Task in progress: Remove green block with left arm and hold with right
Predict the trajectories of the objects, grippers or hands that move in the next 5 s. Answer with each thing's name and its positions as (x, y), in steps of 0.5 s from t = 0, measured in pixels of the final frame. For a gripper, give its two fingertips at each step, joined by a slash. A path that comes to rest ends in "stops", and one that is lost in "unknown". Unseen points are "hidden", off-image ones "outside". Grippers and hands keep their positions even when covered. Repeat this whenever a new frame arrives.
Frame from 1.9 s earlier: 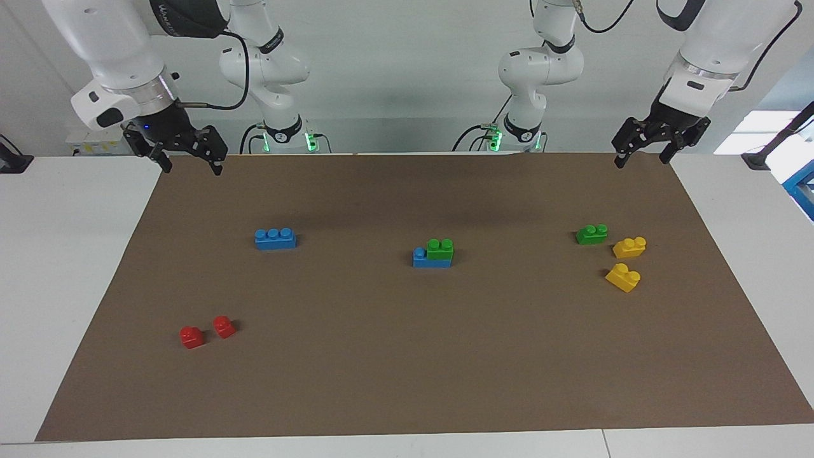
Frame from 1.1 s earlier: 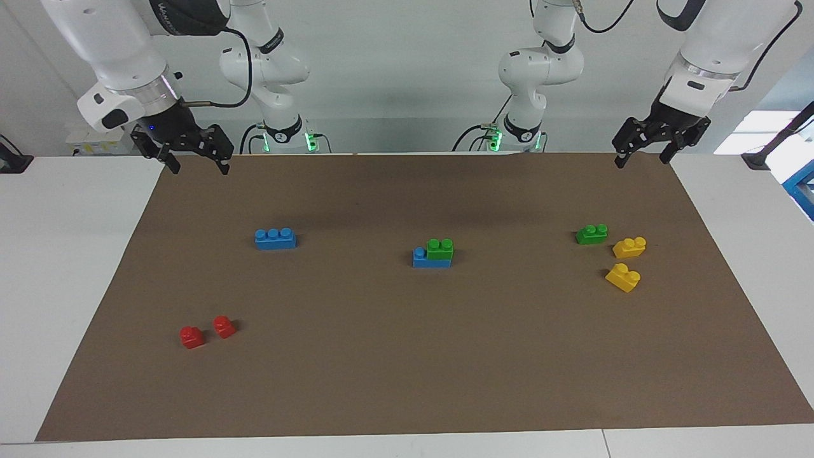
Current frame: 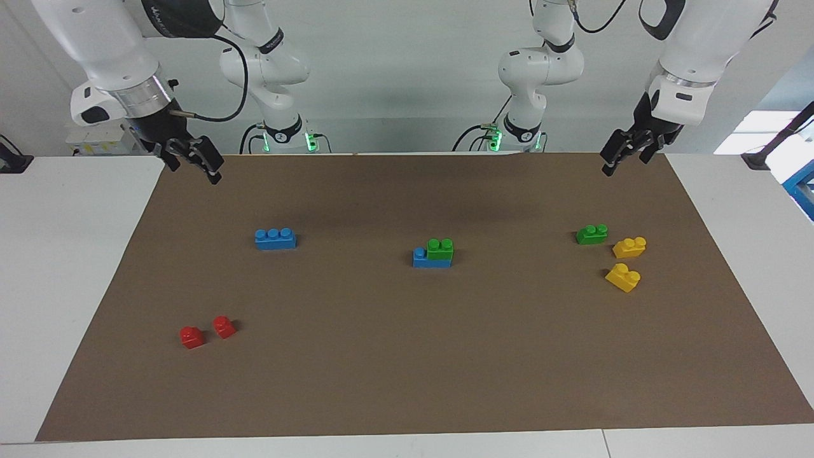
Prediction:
robot's left gripper: (610, 172)/(644, 160) (568, 183)/(581, 159) (534, 179)/(538, 153) (510, 195)/(506, 168) (476, 223)/(469, 195) (476, 242)/(465, 213) (472, 254)/(459, 226) (461, 261)/(449, 233) (452, 260)/(441, 232) stops
robot's right gripper: (177, 168)/(216, 180) (234, 172)/(252, 195) (296, 180)/(304, 210) (340, 198)/(339, 232) (363, 205)/(362, 238) (386, 215)/(383, 247) (401, 225)/(397, 256) (405, 232)/(404, 262) (411, 234)/(410, 264) (415, 237)/(414, 266) (418, 240)/(419, 268)

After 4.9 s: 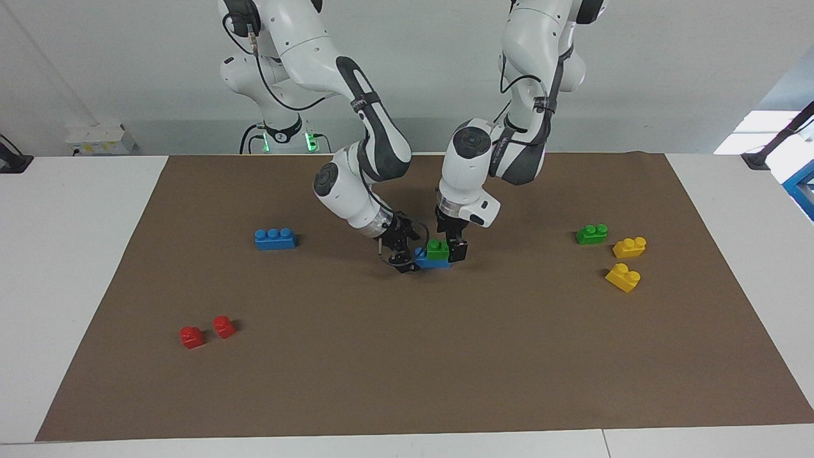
green block: (440, 249) (440, 249) (440, 249) (440, 249) (440, 249) (452, 240) (476, 235) (513, 236) (547, 240) (567, 254) (573, 265)
long blue block: (432, 258) (432, 258) (433, 258) (433, 258) (434, 258) (434, 257) (416, 259) (353, 267) (300, 274) (280, 276) (275, 277)
robot's left gripper: (452, 261)/(441, 234) (452, 262)/(440, 235) (452, 263)/(440, 236) (450, 262)/(441, 242) (446, 258)/(442, 247) (458, 249)/(453, 239) (485, 241)/(479, 230) (522, 249)/(520, 238) (555, 253)/(557, 243) (575, 267)/(577, 257) (579, 279)/(582, 270)
robot's right gripper: (417, 241)/(417, 269) (421, 243)/(423, 265) (421, 251)/(422, 263) (421, 252)/(423, 262) (421, 255)/(422, 265) (421, 255)/(422, 265) (414, 257)/(415, 267) (336, 267)/(336, 279) (283, 273)/(283, 285) (266, 273)/(265, 285) (265, 275)/(264, 286)

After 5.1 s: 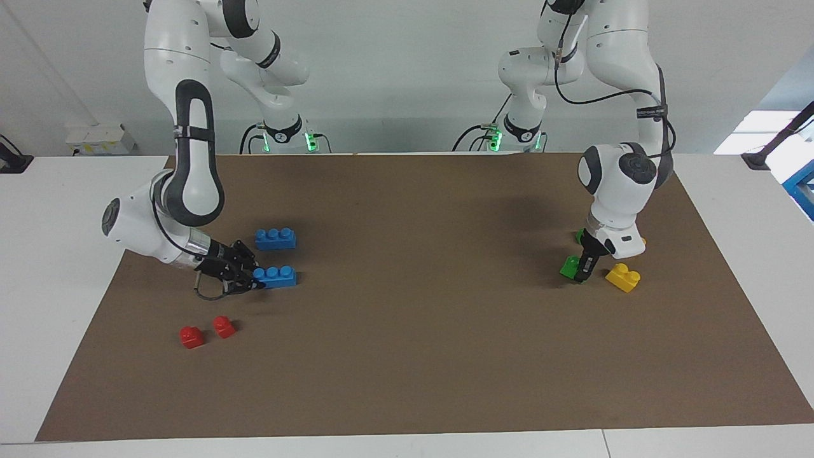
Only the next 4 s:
robot's left gripper: (580, 281)/(583, 271) (583, 283)/(586, 274) (585, 288)/(592, 269) (598, 286)/(610, 263) (617, 262)/(643, 244) (627, 224)/(665, 213) (626, 175)/(669, 168) (617, 165)/(659, 160) (615, 163)/(656, 159)
robot's right gripper: (265, 275)/(264, 286) (267, 269)/(266, 288) (265, 242)/(262, 272) (250, 211)/(252, 241) (225, 196)/(243, 215) (192, 191)/(230, 196) (188, 182)/(234, 181) (186, 176)/(232, 173) (179, 175)/(226, 173)

